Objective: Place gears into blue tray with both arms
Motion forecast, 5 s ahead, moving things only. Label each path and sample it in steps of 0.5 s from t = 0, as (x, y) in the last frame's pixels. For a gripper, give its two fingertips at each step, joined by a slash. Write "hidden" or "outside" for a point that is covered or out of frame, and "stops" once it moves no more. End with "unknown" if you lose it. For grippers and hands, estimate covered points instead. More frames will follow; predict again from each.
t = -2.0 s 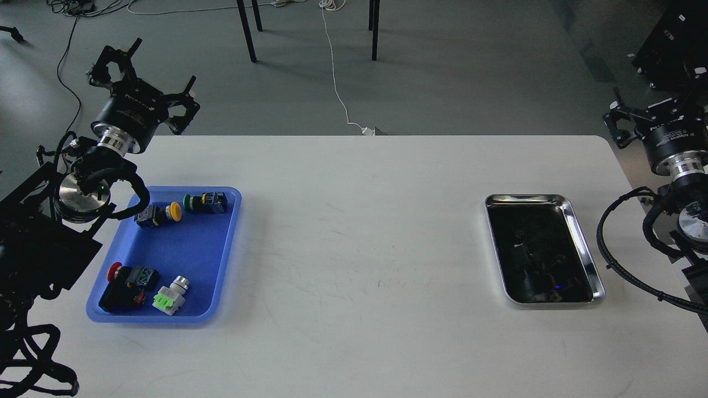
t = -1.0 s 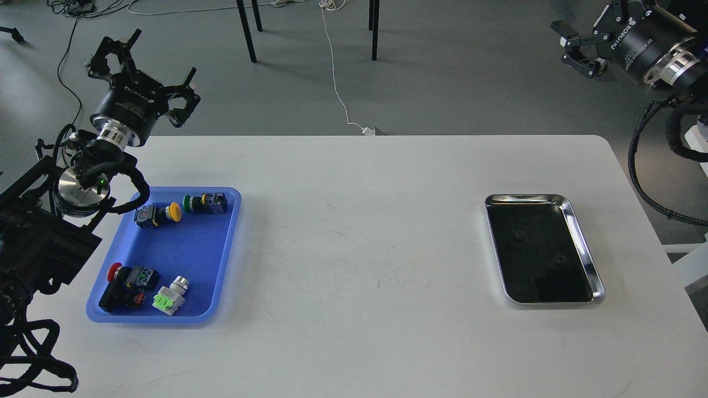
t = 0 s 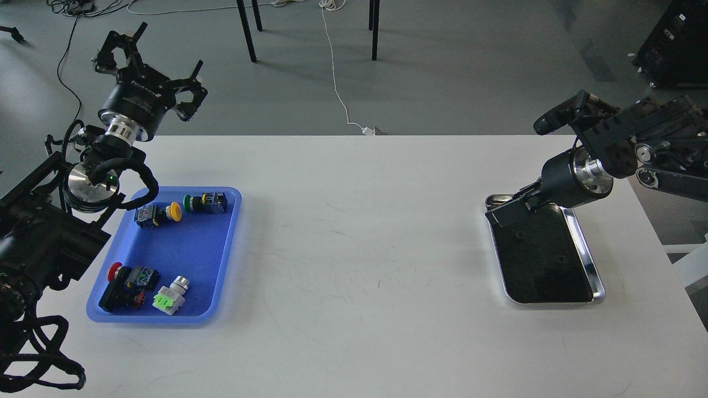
small black gear: (520, 235) (520, 235) (520, 235) (520, 235) (520, 235) (464, 213) (393, 227) (350, 258) (345, 260) stops
robot's left gripper: (144, 30)/(195, 63) (140, 31)/(192, 64) (136, 33)/(188, 65) (136, 33)/(188, 65) (133, 32)/(186, 64) (126, 30)/(179, 63) (109, 27)/(163, 60) (83, 21)/(141, 56) (83, 23)/(140, 59) (147, 16)/(181, 65) (330, 108)/(309, 131)
robot's right gripper: (491, 218)/(523, 197) (510, 229)/(536, 214) (506, 239)/(528, 226) (507, 239)/(522, 230) (513, 239)/(521, 235) (496, 200)/(502, 196) (357, 233)/(362, 227) (344, 263)/(359, 247) (311, 231)/(341, 212) (447, 36)/(462, 67) (603, 23)/(567, 72)

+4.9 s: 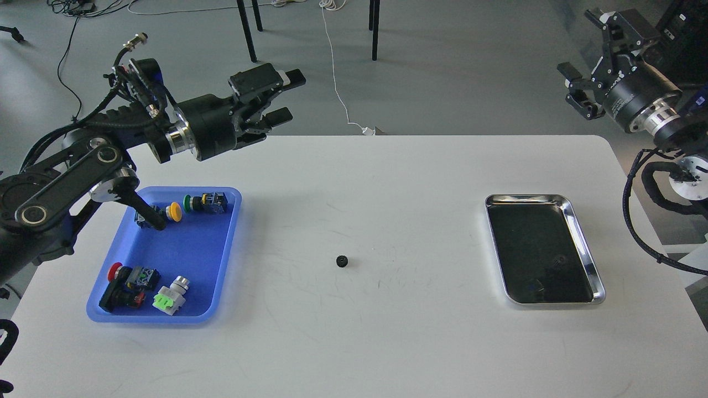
small black gear: (342, 261) (342, 261) (342, 261) (342, 261) (342, 261) (341, 257) (213, 233) (164, 241) (156, 245) stops
robot's left gripper: (302, 79)/(290, 113) (361, 209)/(334, 187) (360, 263)/(345, 240) (354, 269)/(342, 251) (350, 264)/(343, 254) (347, 258)/(344, 253) (219, 219)/(216, 215) (167, 242)/(161, 237) (168, 246)/(151, 235) (170, 128)/(142, 132) outside/(191, 29)
robot's right gripper: (592, 14)/(563, 63) (636, 81)/(584, 119) (647, 83)/(593, 120) (642, 83)/(588, 120) (639, 81)/(585, 118) (639, 82)/(585, 118) (638, 82)/(585, 119) (640, 81)/(586, 118) (639, 80)/(586, 118) (658, 68)/(603, 109) (630, 23)/(588, 76)

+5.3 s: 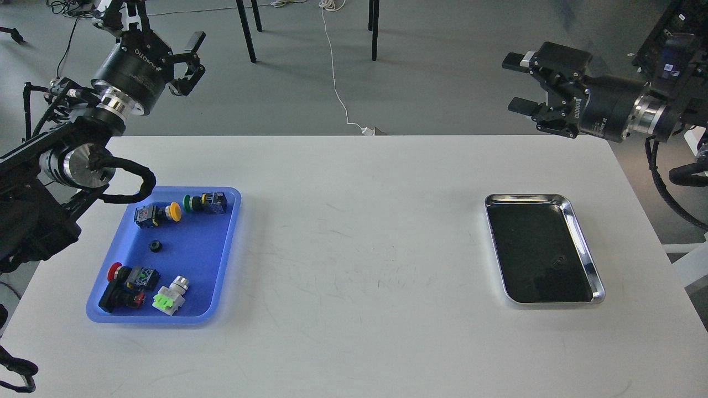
small black gear: (561, 260) (561, 260) (561, 260) (559, 260) (555, 261) (514, 256) (410, 249) (381, 265) stops
robot's left gripper: outside/(194, 27) (154, 33)/(195, 74) (151, 41)/(193, 81) (155, 46)/(197, 86) (151, 45)/(193, 85) (151, 43)/(193, 83) (142, 41)/(185, 81) (128, 39)/(173, 80) (122, 38)/(167, 79) (180, 4)/(215, 54) (400, 129)/(373, 134)
robot's right gripper: (523, 48)/(521, 92) (509, 217)/(540, 199) (545, 253)/(566, 238) (552, 269)/(569, 257) (549, 265)/(558, 258) (523, 250)/(530, 245) (408, 246)/(414, 240) (372, 271)/(381, 261) (355, 251)/(379, 232) (453, 111)/(473, 131) (567, 129)/(558, 168)

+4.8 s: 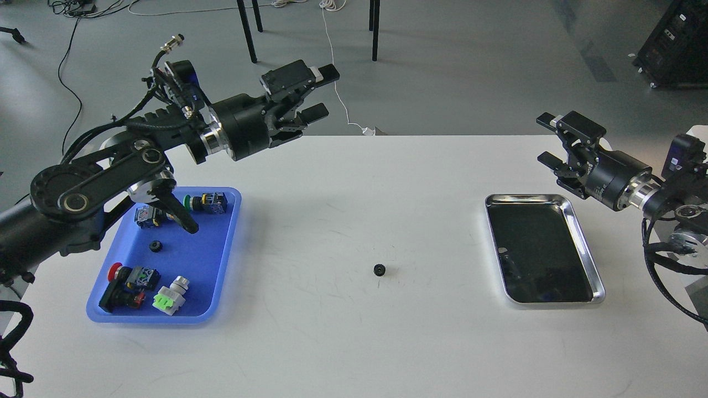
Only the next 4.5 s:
small black gear: (379, 270) (379, 270) (379, 270) (379, 269) (375, 267) (268, 226) (202, 247) stops
robot's left gripper: (339, 76)/(328, 110) (427, 257)/(408, 218) (402, 278)/(390, 256) (391, 278)/(381, 261) (379, 274)/(377, 270) (285, 228)/(283, 224) (199, 252)/(195, 247) (214, 242)/(187, 220) (200, 77)/(183, 101) (162, 2)/(195, 50)
robot's right gripper: (543, 120)/(542, 155) (588, 134)/(570, 175) (586, 136)/(567, 177) (583, 135)/(564, 176) (583, 135)/(564, 176) (587, 131)/(567, 172) (574, 129)/(554, 171) (577, 128)/(557, 169) (622, 57)/(583, 102) (672, 8)/(611, 50)

